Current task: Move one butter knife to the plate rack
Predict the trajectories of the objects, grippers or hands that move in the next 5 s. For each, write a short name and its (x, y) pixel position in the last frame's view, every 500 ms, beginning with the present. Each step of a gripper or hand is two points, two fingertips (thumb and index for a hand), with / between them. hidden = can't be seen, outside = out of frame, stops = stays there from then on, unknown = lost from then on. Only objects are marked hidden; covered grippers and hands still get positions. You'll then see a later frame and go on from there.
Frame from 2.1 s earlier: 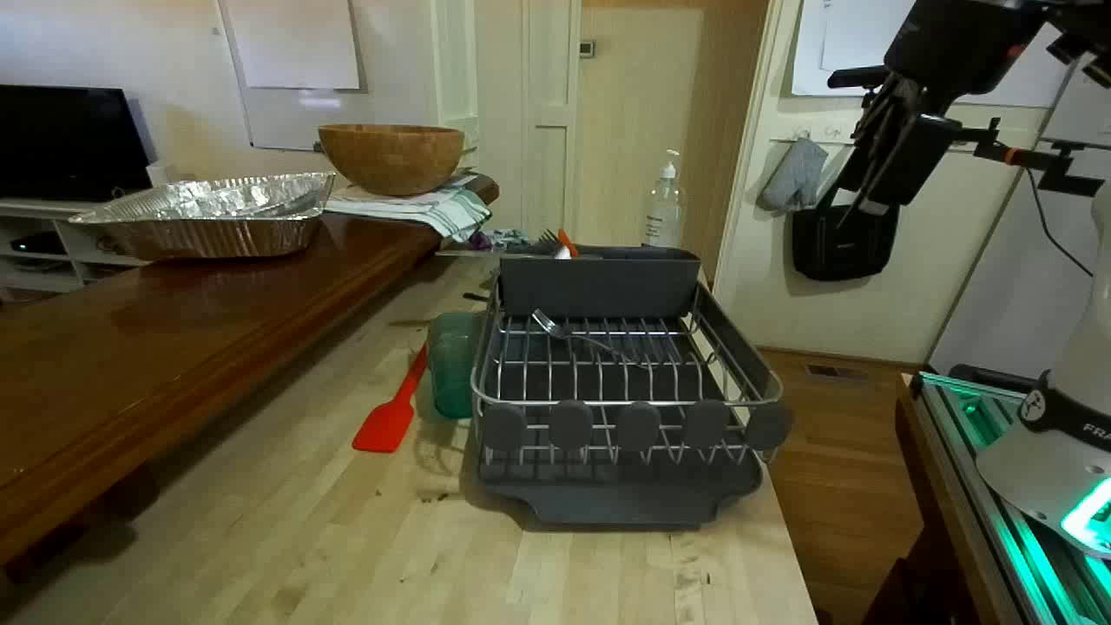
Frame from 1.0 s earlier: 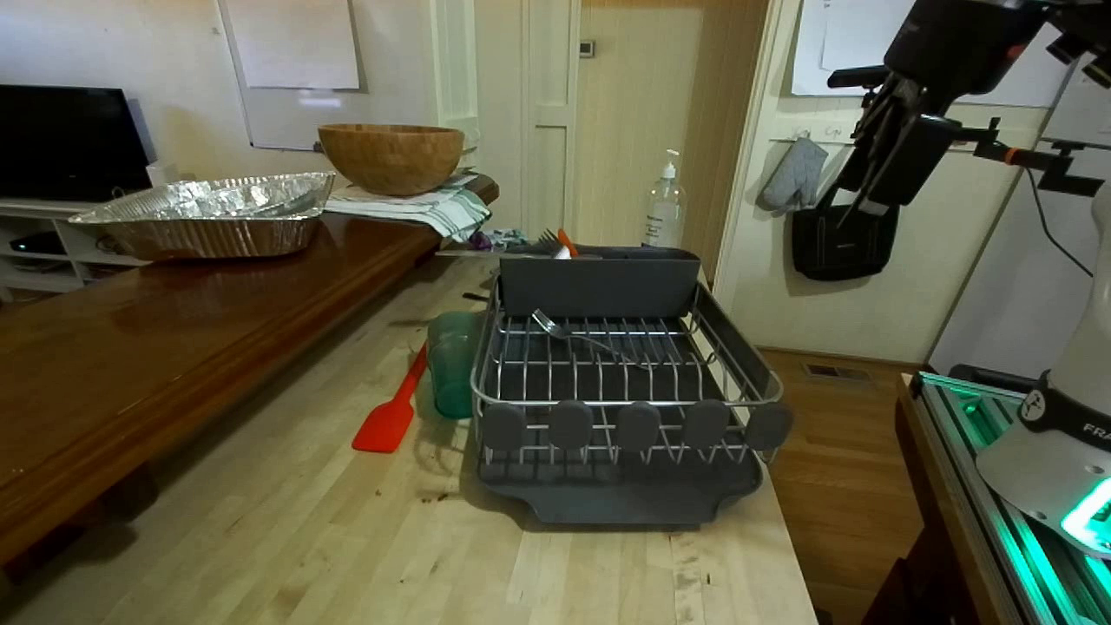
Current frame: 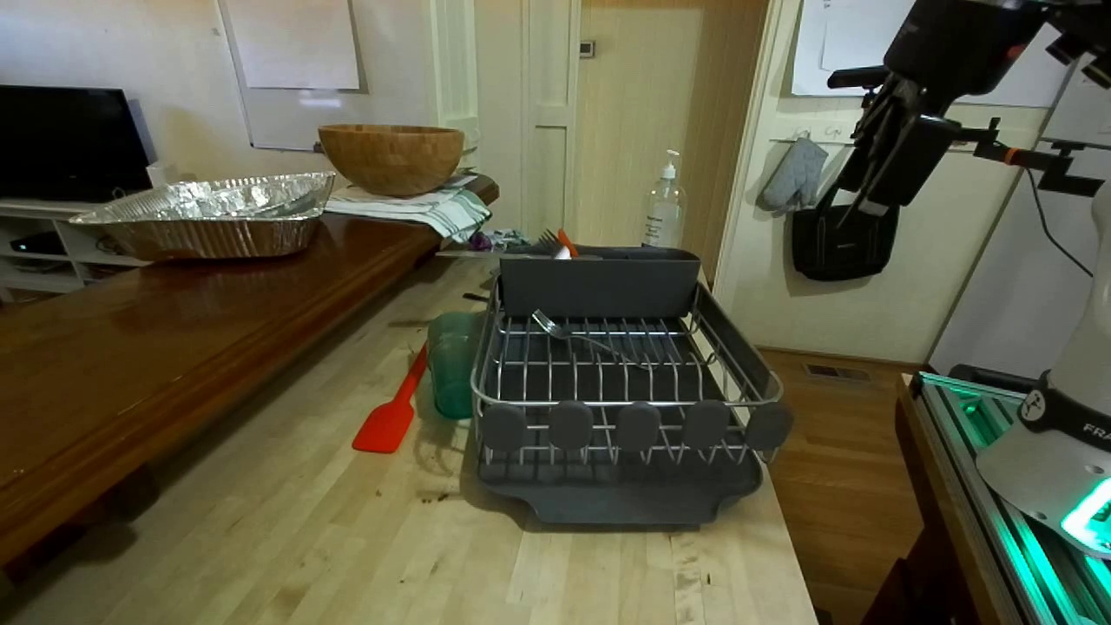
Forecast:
gripper: (840, 191)/(844, 235) (840, 191)/(844, 235) (834, 184)/(833, 226) (777, 176)/(756, 195) (722, 187)/(699, 197) (704, 186)/(680, 195) (697, 189)/(673, 199) (656, 205)/(638, 222) (629, 217)/(611, 236) (620, 235)/(605, 254) (620, 260)/(605, 275)

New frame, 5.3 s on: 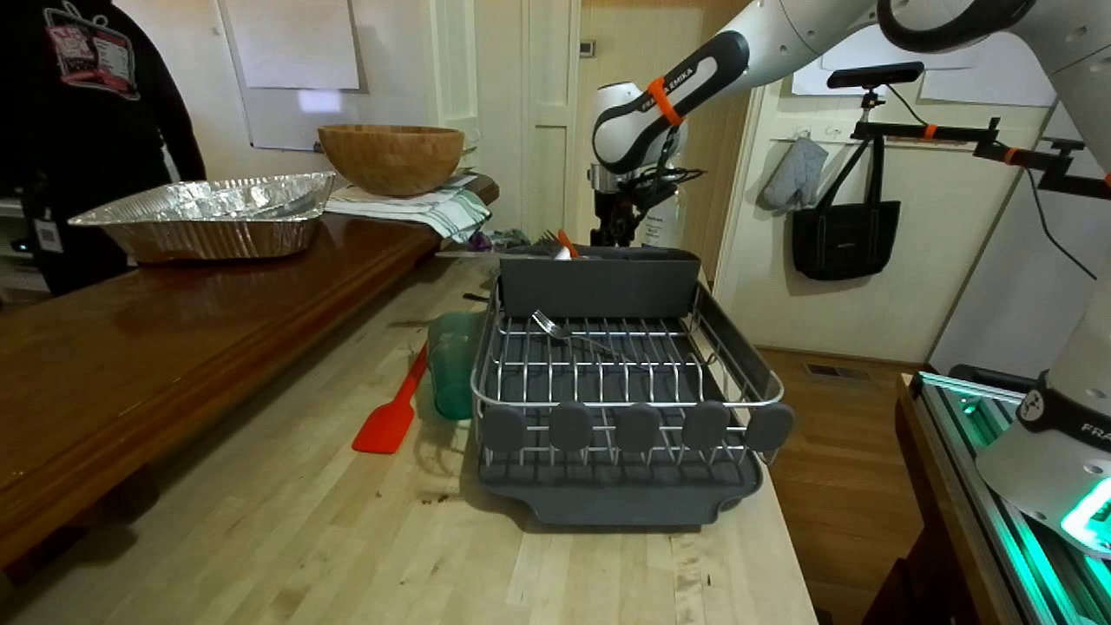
gripper: (623, 263)/(607, 276) (619, 261)/(604, 271) (603, 251)/(587, 260) (601, 246)/(581, 258) (588, 251)/(570, 263) (592, 265)/(575, 277) (596, 265)/(579, 276) (594, 267)/(583, 276) (590, 273)/(587, 275) (589, 269)/(587, 271) (589, 242)/(587, 244)

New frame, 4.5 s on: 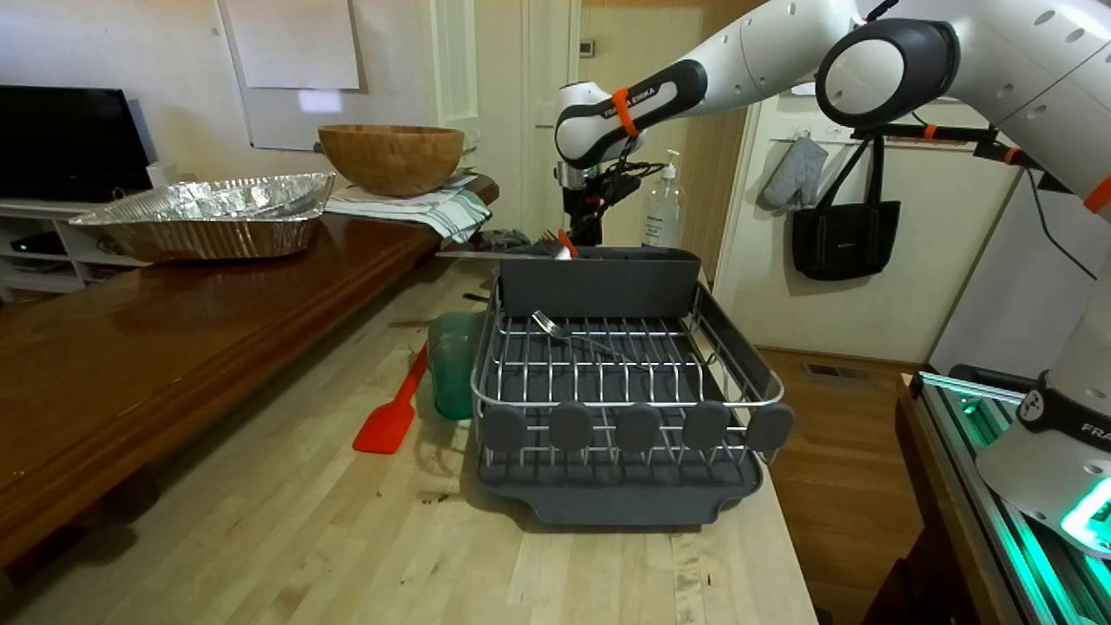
person's hand: outside (48, 206)/(42, 220) (109, 196)/(101, 210) outside outside (509, 219)/(498, 229) outside outside outside outside outside
gripper: (589, 267)/(587, 270) (588, 241)/(586, 242) (585, 232)/(583, 234) (589, 240)/(586, 247) (602, 246)/(598, 260) (627, 257)/(613, 270) (641, 249)/(616, 261) (643, 256)/(627, 265) (639, 263)/(637, 265) (631, 239)/(629, 241) (614, 207)/(612, 209)

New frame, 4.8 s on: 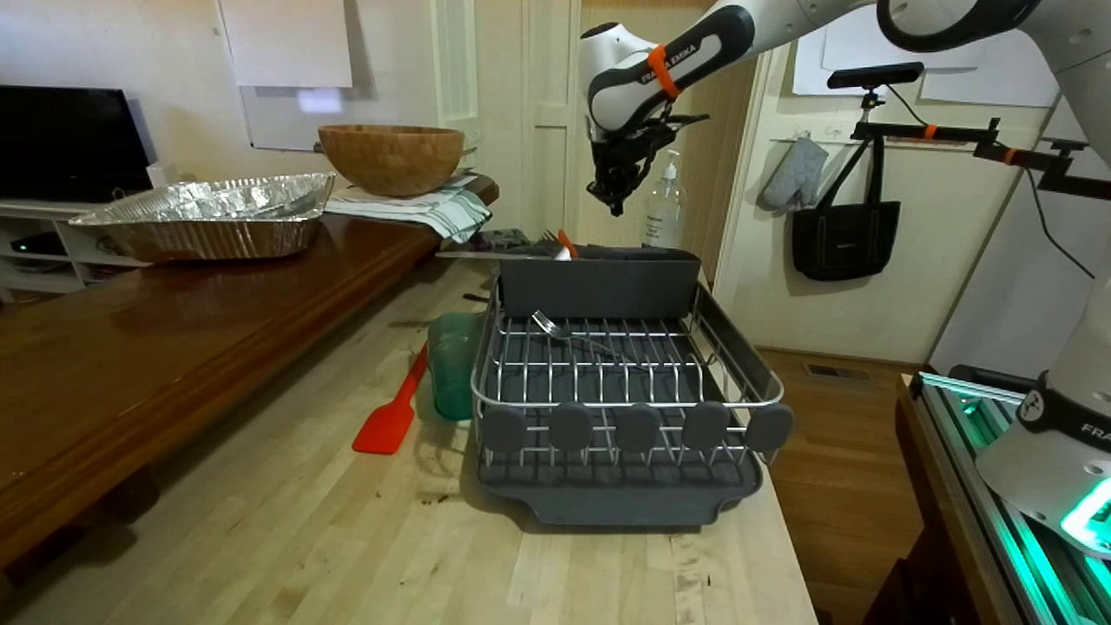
gripper: (620, 212)/(617, 214) (602, 217)/(600, 219) (604, 241)/(596, 251) (611, 251)/(600, 264) (600, 265)/(592, 271) (608, 268)/(599, 272) (604, 270)/(595, 273) (601, 270)/(595, 272) (605, 271)/(598, 274) (602, 270)/(598, 272) (601, 239)/(599, 240)

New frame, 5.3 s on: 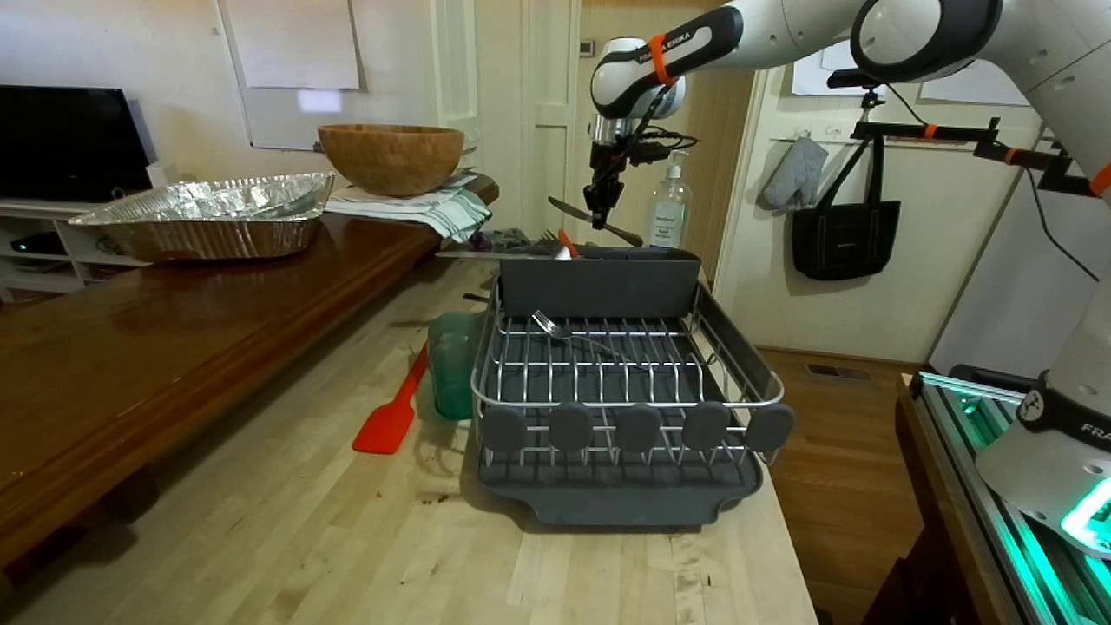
silver butter knife: (594, 220) (591, 189) (595, 153) (606, 142) (593, 121) (583, 104) (586, 101) (589, 119) (600, 152) (603, 180) (610, 201)
gripper: (602, 228)/(600, 229) (592, 204)/(591, 205) (599, 167)/(598, 168) (613, 155)/(611, 156) (597, 136)/(596, 138) (581, 120)/(580, 121) (585, 123)/(585, 125) (588, 160)/(590, 162) (599, 187)/(601, 189) (603, 202)/(605, 203) (612, 230)/(613, 232)

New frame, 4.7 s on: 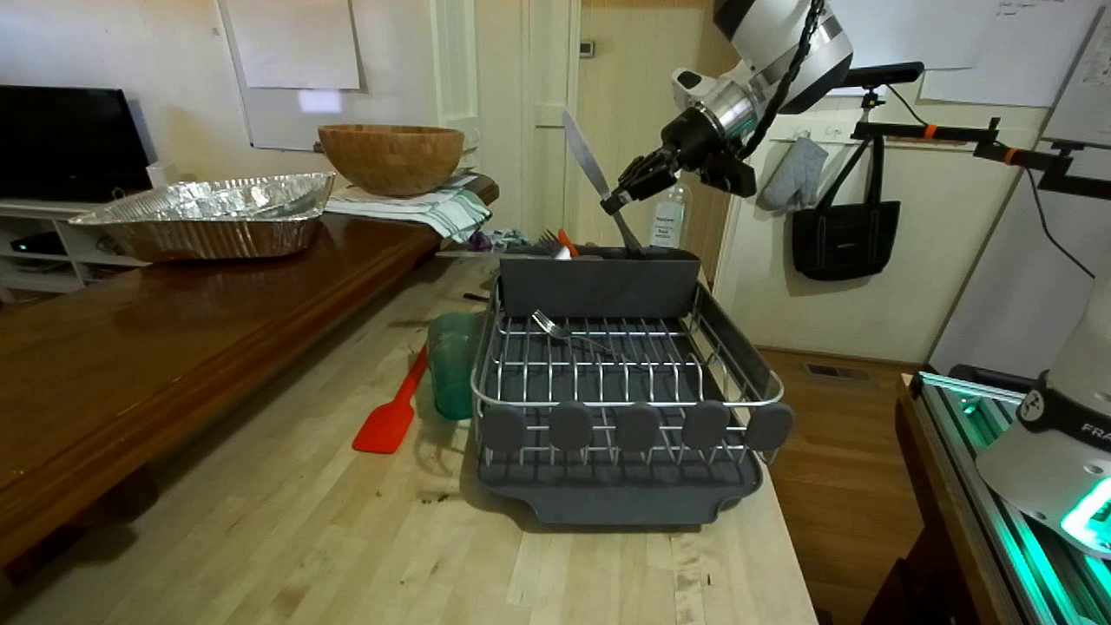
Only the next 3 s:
silver butter knife: (604, 191) (616, 209) (628, 228) (639, 245) stops
gripper: (605, 212)/(606, 213) (624, 251)/(626, 252) (628, 252)/(635, 258) (643, 237)/(645, 242) (641, 193)/(641, 195) (662, 227)/(659, 238) (651, 230)/(648, 242)

